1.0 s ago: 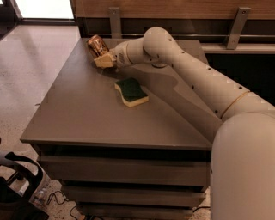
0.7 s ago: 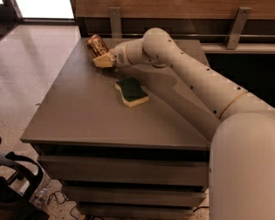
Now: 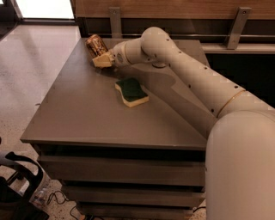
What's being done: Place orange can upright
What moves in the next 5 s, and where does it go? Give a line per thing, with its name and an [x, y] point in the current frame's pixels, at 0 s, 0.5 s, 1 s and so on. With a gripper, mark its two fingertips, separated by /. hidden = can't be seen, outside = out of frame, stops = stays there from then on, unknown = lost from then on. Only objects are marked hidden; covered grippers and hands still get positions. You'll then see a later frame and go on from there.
orange can: [99, 51] [99, 51] [98, 51] [98, 51] [98, 51] [98, 51] [96, 51] [96, 50] [94, 50] [92, 50] [92, 50]
robot gripper: [95, 63]/[99, 53] [94, 63]/[98, 53] [94, 63]/[98, 53] [94, 63]/[98, 53] [93, 63]/[98, 53] [93, 63]/[97, 53] [92, 63]/[96, 54] [91, 63]/[95, 53] [89, 63]/[93, 53] [87, 63]/[92, 54] [87, 63]/[91, 54]

